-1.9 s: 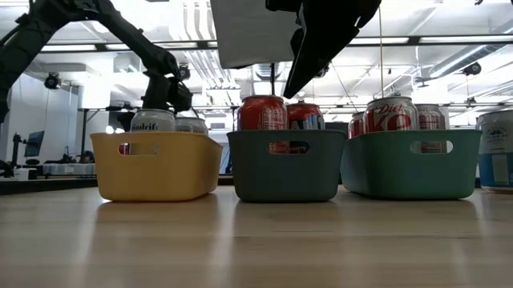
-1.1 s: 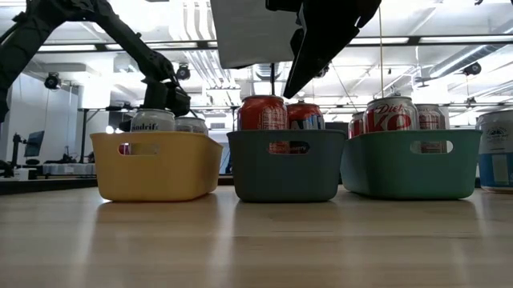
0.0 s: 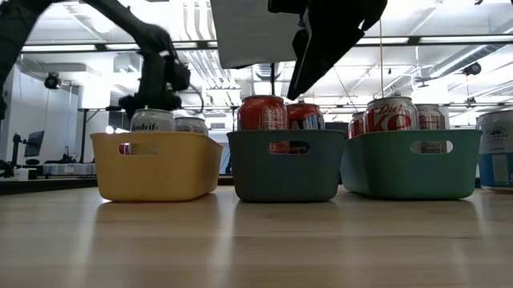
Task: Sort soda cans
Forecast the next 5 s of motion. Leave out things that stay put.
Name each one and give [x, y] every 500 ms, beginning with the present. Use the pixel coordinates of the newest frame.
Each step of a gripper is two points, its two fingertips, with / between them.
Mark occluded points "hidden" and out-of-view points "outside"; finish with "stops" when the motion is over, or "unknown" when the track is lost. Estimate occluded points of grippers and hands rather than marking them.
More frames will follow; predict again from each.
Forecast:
yellow plastic basket: [156, 166] [156, 166] [156, 166] [156, 166] [156, 166] [156, 166] [161, 166] [162, 166] [163, 166] stops
white and blue Spindrift can: hidden hidden [159, 38] [165, 55] [174, 83] [181, 114] [190, 133] [192, 136] [190, 141] [192, 147] [193, 151]
left gripper: [139, 144]/[161, 144] [149, 96]/[154, 97] [158, 49]/[147, 49] [165, 47]/[155, 49] [171, 77]/[173, 79] [177, 114]/[181, 113] [188, 132]/[190, 130] [190, 134]/[192, 133] [185, 138]/[190, 135] [183, 137]/[193, 134] [182, 128]/[193, 126]
right gripper: [293, 101]/[287, 97] [296, 94]/[290, 90] [299, 88]/[293, 84] [302, 72]/[297, 68] [306, 50]/[301, 46] [306, 46]/[301, 42] [308, 45]/[302, 41] [312, 45]/[307, 41] stops

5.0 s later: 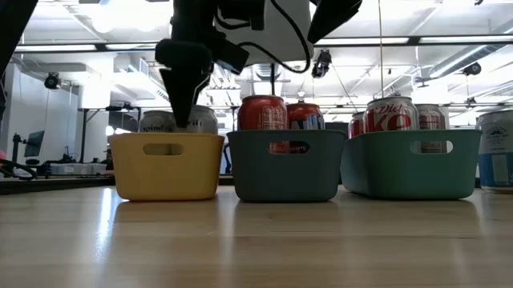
yellow plastic basket: [167, 166] [167, 166] [167, 166] [164, 166] [151, 166] [141, 166] [141, 166] [141, 166] [147, 166] stops
white and blue Spindrift can: [193, 151] [192, 151] [192, 151] [189, 150] [172, 150] [161, 150] [163, 150] [164, 150] [172, 152] stops
white Spindrift can: [159, 154] [160, 154] [160, 154] [157, 152] [142, 152] [134, 152] [137, 152] [138, 153] stops
left gripper: [182, 128]/[193, 126] [184, 74]/[185, 68] [139, 118]/[156, 129] [123, 149]/[139, 148] [96, 159]/[111, 155] [84, 156]/[97, 153] [102, 139]/[114, 138] [127, 120]/[138, 121] [127, 135]/[131, 134] [138, 143]/[141, 140] [149, 150]/[151, 146]
right gripper: [313, 44]/[307, 40] [321, 55]/[316, 51] [317, 58]/[312, 54] [313, 57]/[308, 53] stops

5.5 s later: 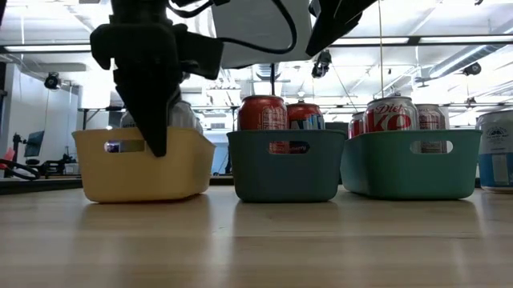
left gripper: [159, 158]/[160, 152] [155, 155]/[157, 150] [154, 155]/[156, 150] [155, 142]/[160, 138] [146, 126]/[153, 124] [129, 114]/[136, 113] [120, 132]/[132, 132] [129, 122]/[141, 125] [121, 146]/[135, 142] [125, 150]/[136, 145] [128, 154]/[136, 147]
right gripper: [312, 57]/[306, 53] [312, 57]/[306, 53] [312, 57]/[306, 53] [306, 52]/[299, 47] [249, 56]/[251, 60] [162, 70]/[179, 88] [131, 82]/[149, 100] [135, 86]/[147, 99] [143, 97]/[156, 106] [148, 111]/[162, 115] [151, 122]/[166, 124]

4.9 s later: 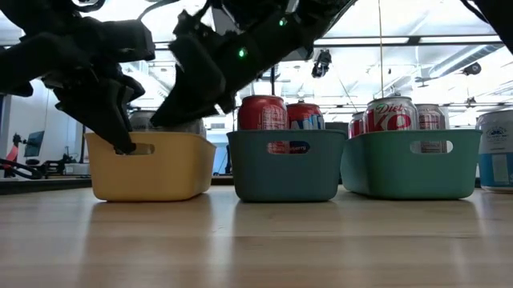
yellow plastic basket: [150, 166] [149, 166] [149, 166] [149, 166] [145, 166] [141, 166] [136, 166] [137, 166] [141, 165] [148, 162] [151, 164]
white and blue Spindrift can: [176, 151] [176, 151] [175, 151] [176, 151] [176, 152] [176, 152] [167, 152] [163, 151] [169, 150] [176, 148] [179, 150]
white Spindrift can: [148, 153] [148, 153] [148, 153] [148, 153] [146, 154] [143, 154] [136, 154] [138, 153] [142, 153] [148, 151] [151, 153]
left gripper: [128, 154]/[136, 147] [127, 154]/[136, 147] [127, 154]/[135, 147] [127, 154]/[135, 147] [116, 155]/[126, 149] [106, 156]/[117, 150] [109, 154]/[120, 149] [120, 158]/[129, 149] [123, 163]/[133, 150] [131, 159]/[140, 146] [136, 158]/[145, 148]
right gripper: [151, 122]/[166, 123] [151, 124]/[166, 125] [151, 127]/[167, 126] [153, 126]/[167, 126] [153, 133]/[166, 132] [153, 140]/[166, 139] [159, 116]/[171, 116] [206, 48]/[215, 55] [257, 3]/[264, 16] [273, 5]/[282, 18] [276, 5]/[285, 19]

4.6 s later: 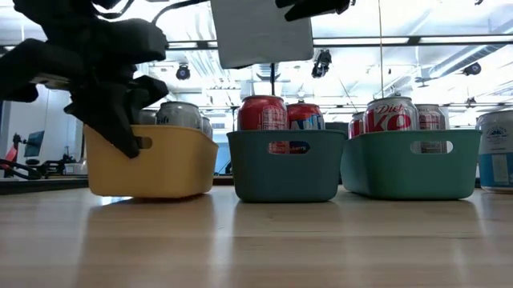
left gripper: [133, 158]/[142, 146] [137, 158]/[145, 149] [139, 158]/[147, 151] [138, 158]/[146, 152] [134, 157]/[143, 152] [137, 141]/[147, 138] [180, 66]/[183, 64] [242, 7]/[236, 0] [242, 20]/[243, 2] [243, 25]/[249, 3] [245, 24]/[250, 5]
right gripper: [277, 5]/[285, 18] [276, 5]/[285, 20] [279, 10]/[289, 25] [284, 15]/[294, 29] [290, 18]/[299, 31] [307, 22]/[313, 31] [369, 37]/[366, 30] [422, 72]/[424, 65] [470, 93]/[467, 88] [497, 116]/[501, 110] [490, 132]/[511, 127]

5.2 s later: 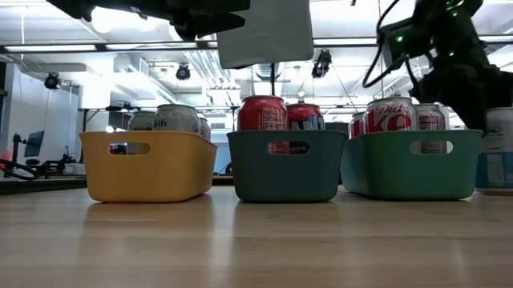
white and blue Spindrift can: [497, 151] [497, 151] [496, 150] [431, 99] [366, 49] [313, 8] [375, 61] [388, 109] [381, 134] [374, 135] [367, 137]
left gripper: [245, 22]/[250, 6] [245, 23]/[250, 6] [245, 24]/[249, 7] [242, 34]/[239, 26] [239, 44]/[228, 46] [226, 42]/[214, 52] [225, 17]/[218, 40] [228, 17]/[221, 42] [229, 19]/[225, 45] [226, 12]/[232, 45] [222, 4]/[239, 44]
right gripper: [483, 137]/[511, 132] [484, 139]/[511, 134] [485, 141]/[511, 136] [427, 89]/[450, 88] [370, 37]/[386, 41] [319, 5]/[339, 6] [405, 35]/[364, 37] [420, 81]/[361, 80] [417, 110]/[360, 107] [428, 112]/[376, 112] [438, 115]/[393, 116]

